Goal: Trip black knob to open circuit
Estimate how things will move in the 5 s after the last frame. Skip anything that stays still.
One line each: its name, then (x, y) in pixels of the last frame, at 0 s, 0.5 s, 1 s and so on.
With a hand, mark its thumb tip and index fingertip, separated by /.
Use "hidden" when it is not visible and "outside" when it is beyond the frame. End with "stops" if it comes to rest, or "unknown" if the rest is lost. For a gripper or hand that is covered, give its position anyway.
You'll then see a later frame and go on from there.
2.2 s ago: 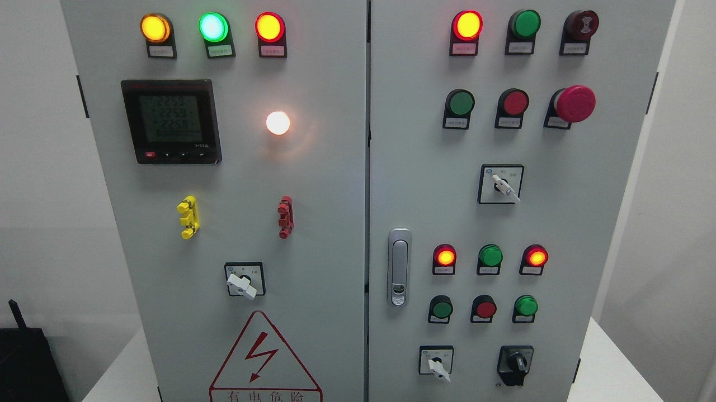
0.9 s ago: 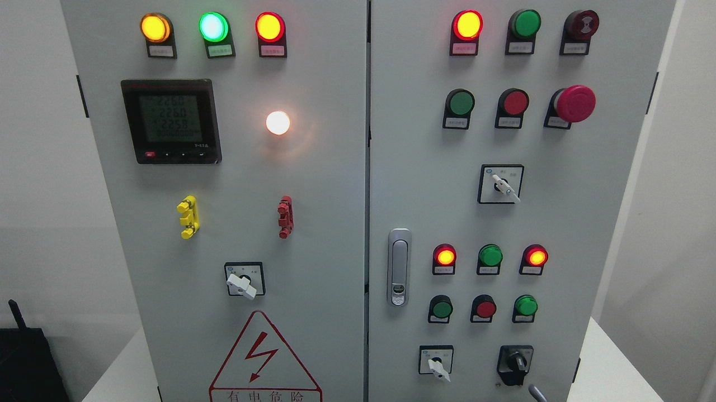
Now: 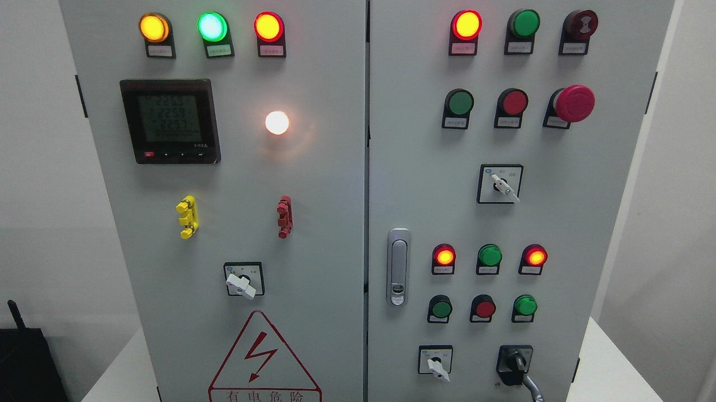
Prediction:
robot hand: (522, 401)/(524, 377) (521, 401)/(522, 377) (520, 401)/(522, 377) (518, 401)/(520, 378) (515, 401)/(517, 379) (513, 401)/(516, 380) (511, 401)/(514, 380) stops

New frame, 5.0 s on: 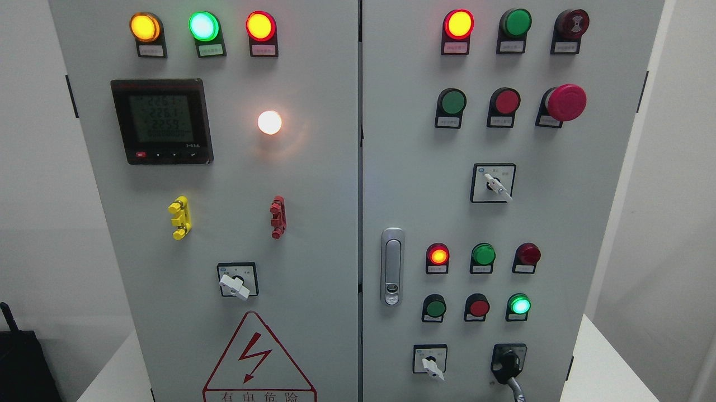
robot hand: (506, 401)/(510, 380) (506, 401)/(510, 380) (507, 401)/(511, 380) (510, 401)/(514, 379) (515, 401)/(517, 378) (519, 401)/(521, 377) (522, 401)/(523, 377) (524, 401)/(526, 381) (529, 401)/(530, 388) (537, 401)/(538, 399) outside

